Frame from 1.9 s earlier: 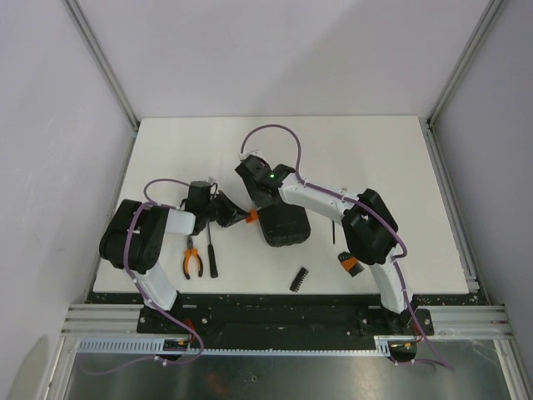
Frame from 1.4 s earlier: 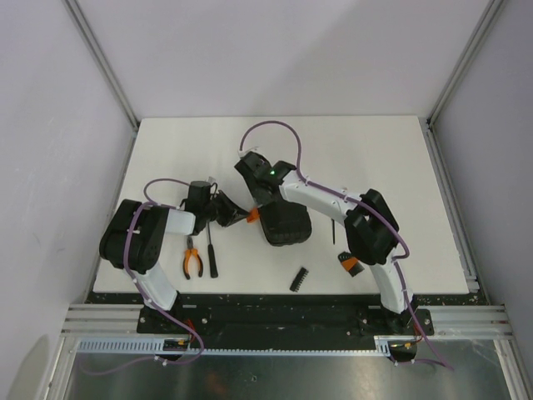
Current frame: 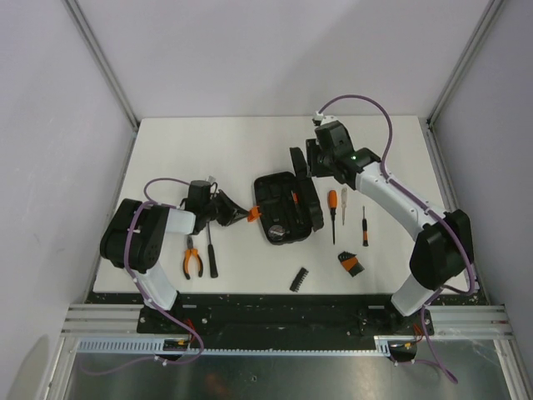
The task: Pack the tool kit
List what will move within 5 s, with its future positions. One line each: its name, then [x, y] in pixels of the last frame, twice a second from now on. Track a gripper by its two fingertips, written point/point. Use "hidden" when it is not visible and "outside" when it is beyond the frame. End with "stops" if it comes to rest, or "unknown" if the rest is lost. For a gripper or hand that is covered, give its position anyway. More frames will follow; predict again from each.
black tool case: [288, 201] [286, 199] [284, 196] [277, 195] [272, 197] stops
large orange-handled screwdriver: [333, 217] [333, 217] [333, 217] [333, 217] [332, 217] [326, 213] [326, 213] [326, 213] [326, 213] [325, 204] [314, 186]
robot's left gripper: [247, 213]/[247, 213] [245, 212]/[245, 211] [239, 208]/[239, 208] [229, 200]/[230, 200] [222, 196]/[223, 195] [216, 194]/[223, 188] [207, 183]/[225, 170] [202, 174]/[222, 162] [196, 170]/[217, 158] [196, 167]/[217, 156] [205, 165]/[225, 158]
robot's right gripper: [308, 169]/[319, 168] [306, 167]/[315, 167] [319, 167]/[328, 168] [319, 180]/[328, 181] [318, 191]/[327, 192] [327, 179]/[337, 180] [327, 180]/[337, 182] [330, 192]/[339, 195] [328, 199]/[338, 203] [329, 198]/[335, 200] [312, 158]/[318, 159]

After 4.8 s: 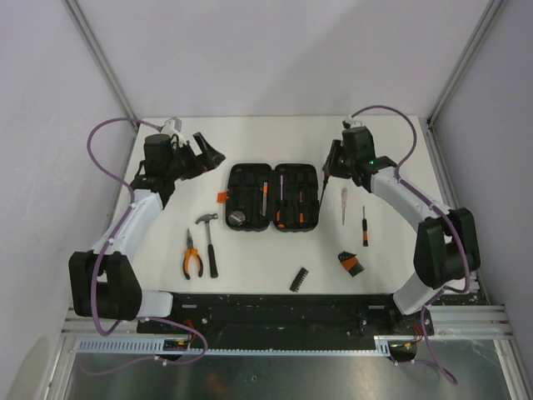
large orange-handled screwdriver: [324, 185] [291, 187] stops
robot's left gripper: [201, 165]/[222, 157] [216, 167]/[235, 162] [227, 172]/[246, 169] [235, 178]/[252, 177] [235, 179]/[252, 178] [235, 185]/[252, 183] [236, 185]/[252, 184] [236, 185]/[252, 184] [236, 185]/[252, 184] [235, 207]/[251, 205] [236, 215]/[249, 213]
robot's right gripper: [325, 168]/[331, 169] [290, 175]/[295, 175] [287, 179]/[293, 179] [291, 179]/[297, 179] [290, 176]/[301, 176] [292, 174]/[295, 174] [295, 185]/[295, 185] [294, 185]/[295, 185] [293, 185]/[293, 185] stops

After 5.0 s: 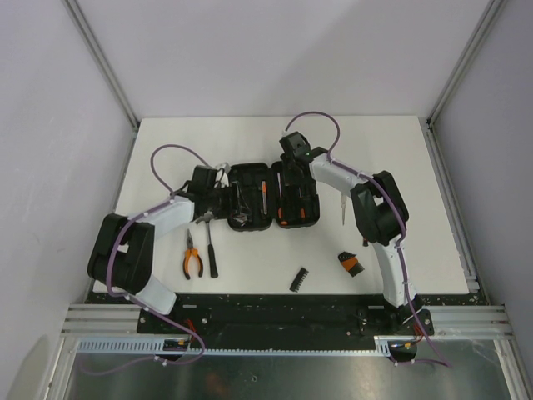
robot's left gripper: [236, 215]/[249, 213] [240, 215]/[250, 213] [241, 215]/[251, 213] [241, 215]/[251, 213] [241, 215]/[251, 213] [241, 215]/[251, 213] [241, 215]/[251, 213] [241, 215]/[251, 213] [241, 215]/[251, 213] [241, 215]/[251, 213] [241, 199]/[255, 196]
robot's right gripper: [289, 183]/[294, 182] [289, 178]/[292, 178] [287, 173]/[290, 173] [283, 174]/[294, 172] [287, 168]/[290, 167] [287, 171]/[288, 171] [287, 172]/[287, 172] [287, 173]/[287, 173] [286, 174]/[287, 174] [287, 176]/[287, 176] [286, 178]/[287, 178]

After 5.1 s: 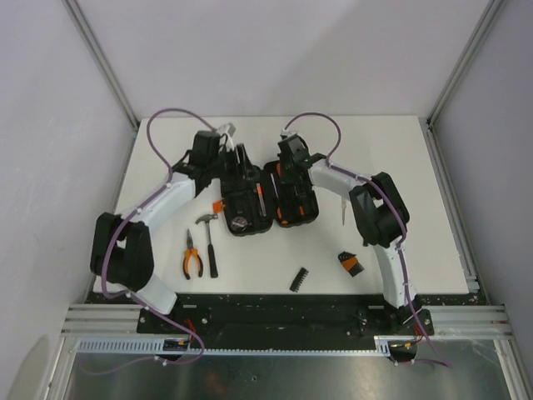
robot's left gripper: [246, 177]/[258, 175] [264, 164]/[274, 161] [282, 169]/[288, 168] [283, 176]/[287, 176] [283, 177]/[287, 176] [283, 177]/[287, 176] [283, 177]/[287, 177] [284, 177]/[287, 177] [285, 180]/[288, 179] [277, 179]/[289, 177] [262, 152]/[283, 148]
robot's right gripper: [285, 180]/[286, 180] [289, 176]/[293, 176] [288, 188]/[288, 188] [289, 198]/[289, 198] [288, 205]/[288, 205] [288, 206]/[288, 206] [288, 207]/[288, 207] [286, 207]/[286, 207] [284, 208]/[285, 208] [293, 182]/[309, 182] [330, 184]/[337, 186]

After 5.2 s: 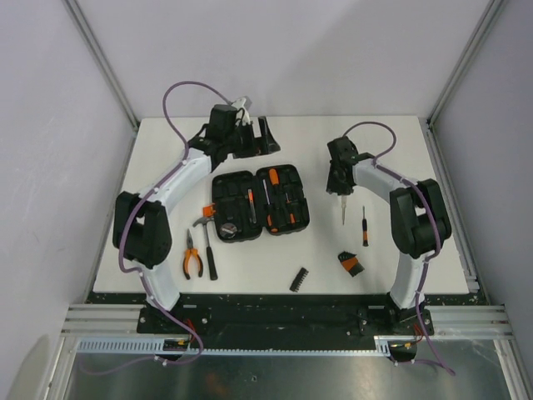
clear tester screwdriver: [344, 205] [345, 205] [345, 205] [341, 204] [321, 190] [299, 179] [291, 184] stops
robot's left gripper: [256, 151]/[278, 148] [251, 165]/[273, 162] [250, 166]/[272, 163] [250, 166]/[272, 163] [247, 170]/[269, 166] [243, 177]/[263, 174] [239, 178]/[259, 174] [238, 177]/[258, 174] [237, 177]/[257, 173] [237, 179]/[257, 176] [237, 181]/[256, 177]
robot's right gripper: [332, 192]/[338, 193] [338, 195]/[346, 197] [344, 195]/[351, 196] [343, 199]/[346, 200] [326, 190]/[328, 190] [295, 168]/[296, 167] [288, 177]/[289, 177] [288, 178]/[289, 177] [287, 177]/[292, 176] [289, 176]/[290, 176] [289, 177]/[295, 177]

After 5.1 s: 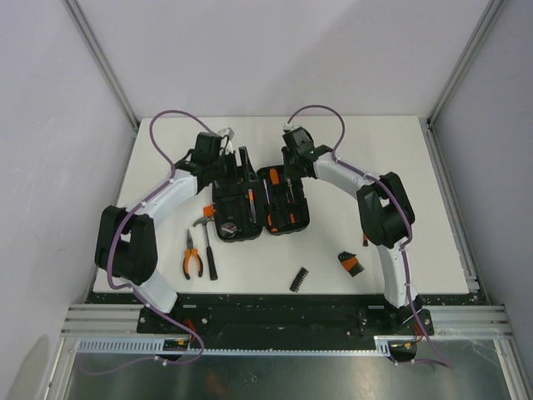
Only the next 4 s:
robot's left gripper: [237, 182]/[256, 178] [237, 184]/[256, 180] [237, 184]/[256, 180] [237, 185]/[256, 181] [236, 187]/[256, 184] [237, 191]/[256, 187] [245, 175]/[264, 172] stops
robot's right gripper: [289, 174]/[294, 174] [288, 172]/[289, 172] [289, 176]/[290, 176] [289, 176]/[289, 176] [288, 177]/[288, 177] [287, 177]/[289, 177] [289, 178]/[289, 178] [289, 180]/[289, 180] [290, 187]/[290, 187]

